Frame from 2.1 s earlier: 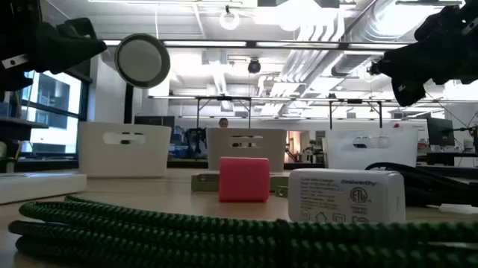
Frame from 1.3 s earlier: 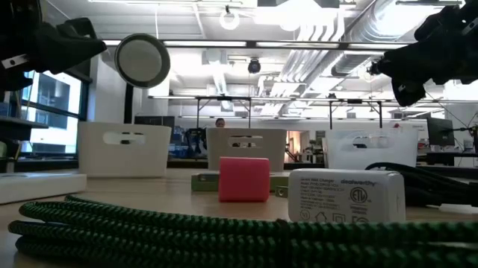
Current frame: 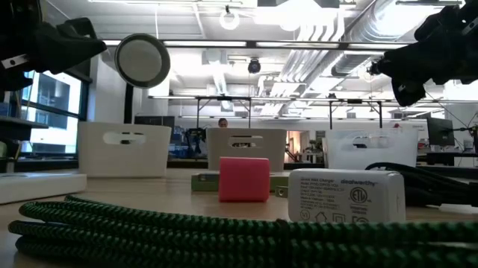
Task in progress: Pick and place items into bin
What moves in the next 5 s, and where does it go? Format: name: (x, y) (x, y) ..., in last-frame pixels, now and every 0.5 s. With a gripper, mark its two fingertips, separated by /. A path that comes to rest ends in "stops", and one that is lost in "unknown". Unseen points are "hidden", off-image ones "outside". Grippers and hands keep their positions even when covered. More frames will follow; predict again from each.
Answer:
robot's left gripper: (102, 27)/(102, 27) (103, 22)/(102, 21) outside outside outside outside outside outside outside outside (100, 1)/(100, 0)
robot's right gripper: (384, 59)/(377, 68) (384, 59)/(377, 68) (377, 30)/(372, 44) (379, 19)/(373, 34) outside outside outside outside outside outside outside

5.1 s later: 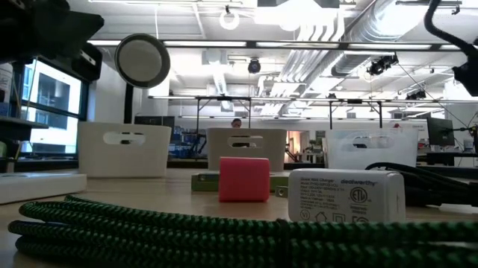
light grey coiled cable: hidden hidden hidden hidden (452, 73) (409, 66) (368, 87) (367, 116) (365, 140) (367, 164) (367, 165)
robot's left gripper: (101, 1)/(100, 1) (103, 4)/(103, 4) (107, 9)/(106, 8) (108, 14)/(108, 13) (109, 14)/(109, 14) (109, 14)/(109, 14) (108, 13)/(108, 13) (109, 14)/(109, 14) (110, 15)/(109, 15) (110, 15)/(110, 15) (111, 18)/(111, 18)
robot's right gripper: outside outside outside outside (444, 75)/(445, 76) (382, 60)/(384, 60) (356, 86)/(358, 85) (360, 117)/(362, 117) (355, 124)/(358, 123) (350, 124)/(360, 121) (352, 70)/(360, 74)

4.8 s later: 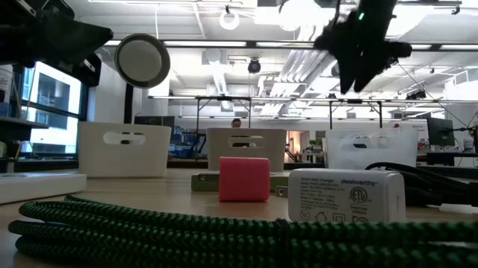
black coiled cable: (429, 185) (429, 185) (429, 185) (429, 185) (429, 185) (429, 185) (429, 185) (428, 184) (427, 183) (428, 185) (430, 163)
robot's left gripper: (110, 16)/(110, 16) (113, 28)/(113, 28) (117, 35)/(117, 35) stops
robot's right gripper: (345, 93)/(355, 93) (380, 30)/(384, 41) (420, 10)/(426, 28) (418, 49)/(423, 66) (429, 96)/(435, 112) (406, 160)/(417, 168) (409, 173)/(419, 178) (420, 198)/(430, 200) (419, 194)/(422, 195) (421, 196)/(426, 198) (425, 196)/(430, 198)

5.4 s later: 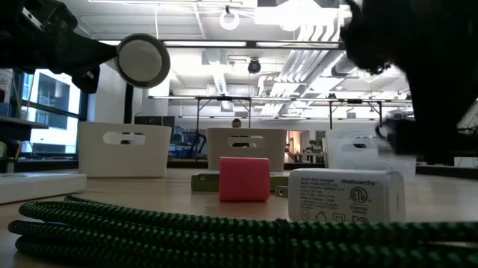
black coiled cable: (432, 140) (390, 66) (364, 39) (364, 83) (366, 120) (368, 138) (369, 156) stops
robot's right gripper: (429, 138)/(433, 142) (353, 21)/(357, 28) (358, 42)/(363, 45) (354, 82)/(359, 82) (358, 119)/(363, 117) (359, 121)/(364, 119) (357, 122)/(369, 118) (364, 95)/(375, 96) (362, 8)/(367, 28) outside outside

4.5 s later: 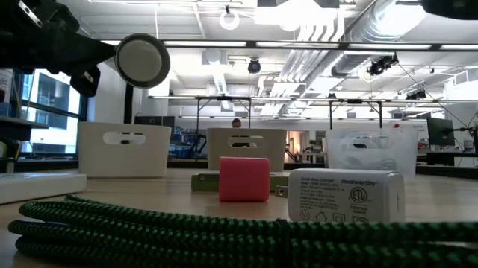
white coiled cable: hidden hidden hidden (471, 217) (462, 214) (451, 205) (450, 198) (444, 194) (409, 121) (374, 47) (362, 66)
white wall charger: (347, 199) (347, 199) (347, 199) (347, 199) (347, 199) (340, 198) (336, 197) stops
robot's right gripper: outside outside outside outside outside outside outside outside (452, 109)/(452, 113) (377, 54)/(380, 57) (362, 71)/(365, 72)

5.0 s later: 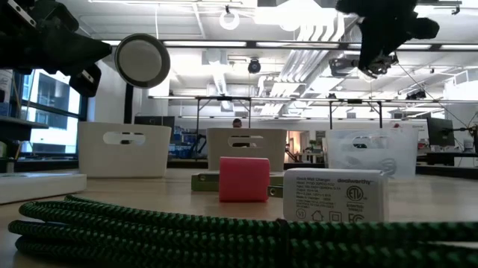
white coiled cable: (362, 66) (356, 89) (358, 112) (360, 123) (361, 135) (362, 149) stops
robot's left gripper: (109, 31)/(109, 30) (108, 30)/(108, 30) (108, 30)/(107, 30) (107, 30)/(106, 29) (104, 24)/(104, 24) outside outside outside outside outside outside
robot's right gripper: (362, 71)/(365, 72) (359, 94)/(363, 94) (367, 120)/(371, 119) (363, 122)/(369, 121) (359, 123)/(372, 119) (336, 97)/(350, 93) (309, 40)/(321, 42) outside/(336, 3) outside outside outside

